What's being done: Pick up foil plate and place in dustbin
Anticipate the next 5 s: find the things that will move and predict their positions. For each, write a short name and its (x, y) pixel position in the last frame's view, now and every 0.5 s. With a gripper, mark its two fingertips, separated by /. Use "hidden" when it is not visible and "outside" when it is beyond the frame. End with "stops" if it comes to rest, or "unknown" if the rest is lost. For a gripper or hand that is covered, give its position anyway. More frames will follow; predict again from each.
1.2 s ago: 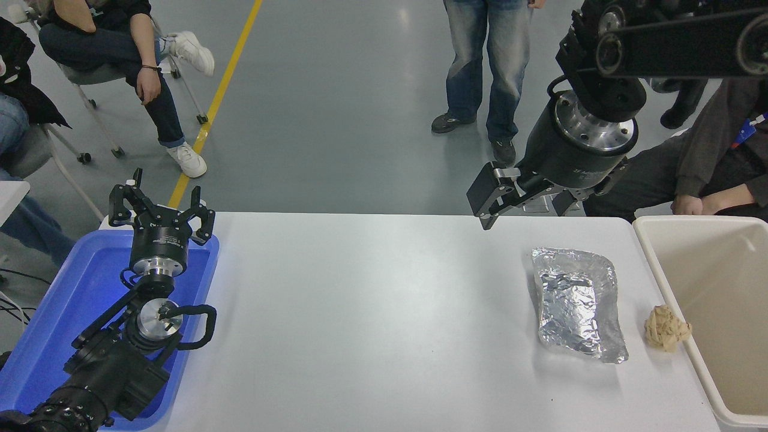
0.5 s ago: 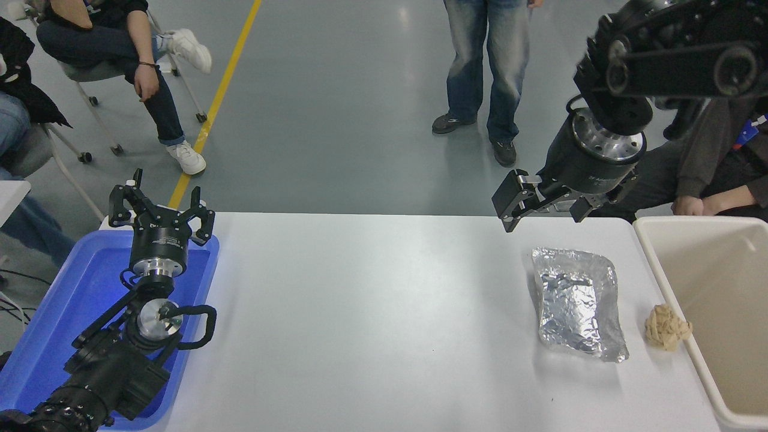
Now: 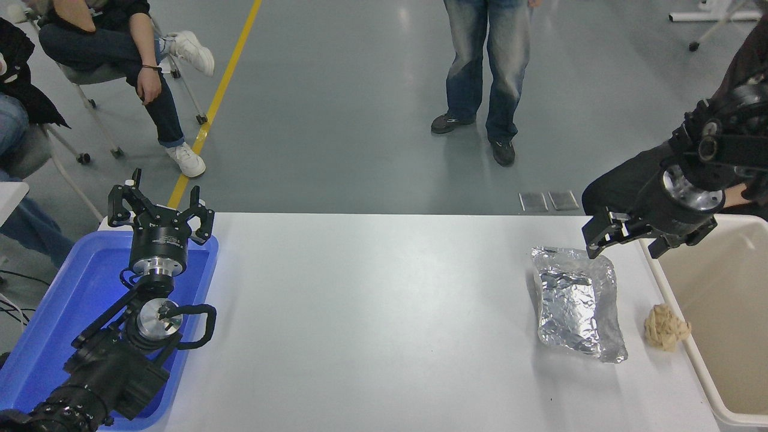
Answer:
silver foil plate: (577, 304) (577, 304) (577, 304) (575, 302) (574, 283) (623, 215) (656, 178) (714, 187) (767, 232) (757, 293) (737, 317)
robot's right gripper: (596, 255)/(654, 255) (598, 283)/(649, 288) (583, 309)/(625, 315) (598, 314)/(598, 314) (602, 288)/(602, 288) (655, 215)/(655, 215) (689, 168)/(689, 168) (765, 174)/(765, 174) outside outside (760, 309)/outside

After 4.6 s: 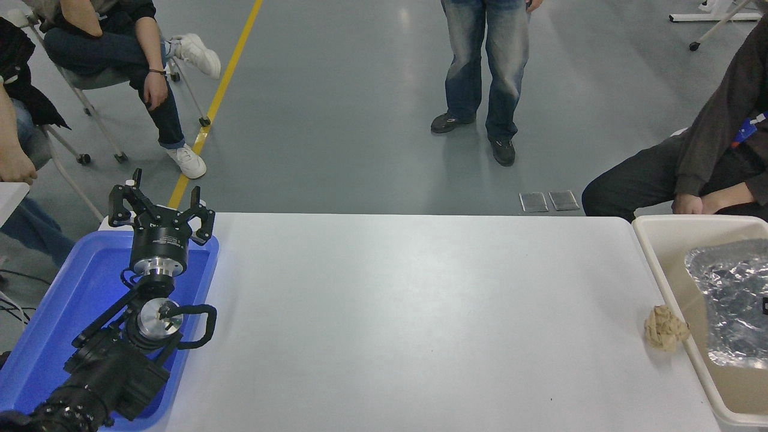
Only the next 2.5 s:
silver foil plate: (752, 302) (733, 320) hidden hidden hidden hidden
robot's right gripper: outside (757, 309)/outside (712, 286)/outside (623, 255)/(680, 257) (523, 233)/(588, 227) (515, 235)/(585, 227)

